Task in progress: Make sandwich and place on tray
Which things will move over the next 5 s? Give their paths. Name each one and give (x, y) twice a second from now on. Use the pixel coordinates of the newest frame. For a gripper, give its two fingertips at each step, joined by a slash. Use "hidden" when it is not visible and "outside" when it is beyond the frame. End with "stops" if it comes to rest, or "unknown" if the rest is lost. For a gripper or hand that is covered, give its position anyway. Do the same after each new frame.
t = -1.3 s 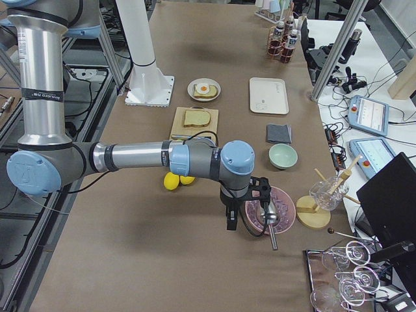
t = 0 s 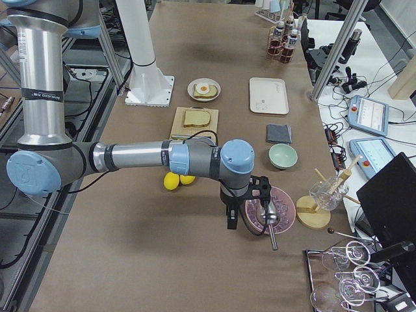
robot's left gripper: outside outside outside outside outside outside outside outside outside/(240, 1) (243, 14)/(242, 18) (242, 23)/(242, 27)
robot's right gripper: (231, 201)/(231, 225) (231, 201)/(231, 225) (231, 199)/(231, 224) (232, 198)/(232, 222) (234, 196)/(235, 221) (237, 195)/(238, 219) (238, 193)/(239, 218) (240, 187)/(243, 211) (241, 179)/(246, 201) (244, 157)/(248, 177) (240, 132)/(242, 150)

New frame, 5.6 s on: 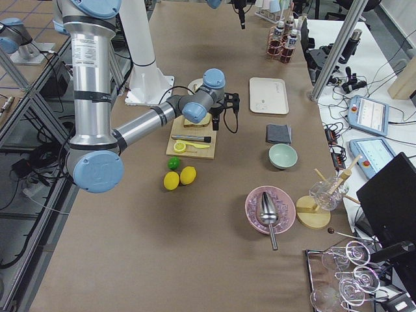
plain bread slice: (197, 118) (197, 118) (197, 118) (197, 118) (197, 118) (197, 117) (198, 113) (199, 110) (200, 104) (202, 97) (204, 92)
robot's right gripper: (216, 113)/(216, 129) (202, 110)/(202, 125) (197, 112)/(197, 126) (197, 116)/(197, 127) (197, 118)/(197, 128) (197, 122)/(197, 126) (198, 119)/(198, 120) (200, 113)/(199, 114) (203, 102)/(202, 103) (206, 92)/(206, 92) (205, 87)/(205, 87)

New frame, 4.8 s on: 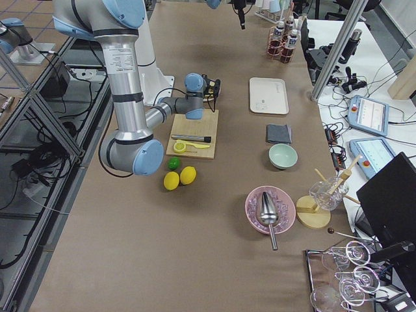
robot's left gripper: (242, 26)/(243, 29) (242, 26)/(243, 29) (242, 26)/(243, 29) (242, 26)/(243, 29) (242, 26)/(243, 29) (240, 30)/(242, 33) (228, 54)/(230, 57) (214, 69)/(216, 72) (211, 74)/(212, 77) (209, 75)/(210, 78) (207, 77)/(208, 79)
robot's right gripper: (206, 89)/(206, 90) (205, 85)/(205, 86) (206, 86)/(206, 87) (205, 91)/(205, 92) (210, 85)/(209, 95) (225, 86)/(222, 102) (235, 105)/(231, 122) (237, 116)/(233, 134) (237, 119)/(233, 137) stops

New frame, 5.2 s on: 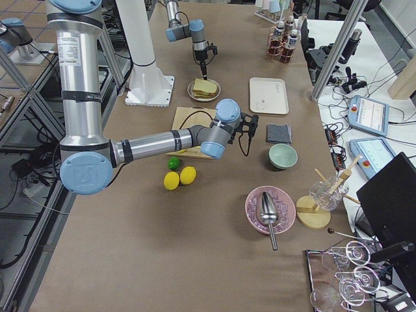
plain bread slice: (205, 86) (205, 87) (204, 87) (207, 83) (213, 79) (235, 77) (255, 78) (266, 82) (268, 85) (269, 88) (270, 89)
round white plate: (204, 90) (204, 90) (204, 90) (206, 87) (212, 83) (233, 81) (253, 82) (265, 86) (266, 89) (267, 92) (268, 94)
bread slice with fried egg: (205, 90) (205, 90) (204, 91) (207, 87) (213, 84) (234, 82) (254, 83) (265, 87) (266, 90) (268, 92) (268, 94)
robot's left gripper: (206, 78)/(206, 81) (203, 80)/(204, 82) (203, 82)/(203, 82) (205, 79)/(205, 79) (209, 75)/(209, 75) (224, 71)/(224, 71) (244, 74)/(244, 74) (258, 79)/(259, 79) (260, 82)/(260, 82) (258, 85)/(258, 85) (257, 81)/(264, 82)

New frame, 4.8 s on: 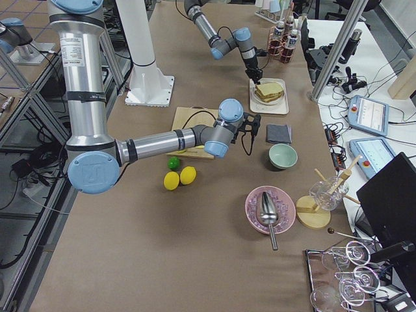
robot's left gripper: (258, 84)/(259, 85) (258, 77)/(267, 78) (253, 68)/(261, 69) (246, 45)/(251, 50) (244, 24)/(247, 29) (241, 8)/(241, 13) (235, 0)/(234, 5) outside outside stops
robot's right gripper: (240, 120)/(235, 138) (241, 119)/(237, 137) (246, 121)/(241, 140) (248, 133)/(245, 152) (244, 163)/(243, 181) (231, 197)/(233, 219) (221, 209)/(222, 234) stops

